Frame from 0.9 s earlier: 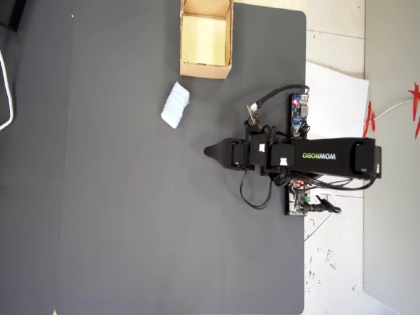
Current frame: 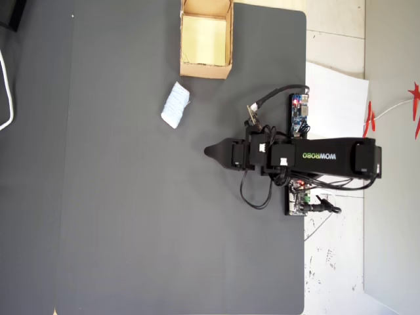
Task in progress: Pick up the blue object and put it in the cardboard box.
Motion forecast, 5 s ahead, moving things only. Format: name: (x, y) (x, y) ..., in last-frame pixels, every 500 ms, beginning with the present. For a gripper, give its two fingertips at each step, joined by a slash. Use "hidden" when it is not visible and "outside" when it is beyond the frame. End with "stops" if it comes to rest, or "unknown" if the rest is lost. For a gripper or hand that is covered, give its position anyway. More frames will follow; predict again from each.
light blue thread spool: (175, 105) (175, 105) (175, 105) (175, 105) (175, 105) (175, 105) (175, 105) (175, 105) (173, 102) (171, 96) (178, 78)
gripper: (207, 153)/(201, 150) (207, 153)/(201, 150) (207, 153)/(201, 150) (205, 150)/(199, 148) (196, 130)/(191, 128) (189, 116)/(181, 111) (182, 112)/(169, 105) (170, 109)/(155, 101) (161, 100)/(149, 91) (151, 85)/(145, 80) (155, 75)/(153, 69)

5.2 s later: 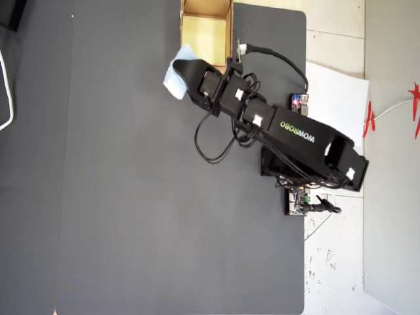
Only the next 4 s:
light blue thread spool: (181, 72) (188, 55) (196, 39) (201, 26) stops
gripper: (160, 67)/(159, 61) (200, 15)/(198, 6) (205, 27)/(202, 9) (193, 45)/(190, 30) (180, 92)/(178, 83) (181, 140)/(178, 136) (198, 155)/(194, 153) (205, 156)/(199, 154) (207, 154)/(200, 152)

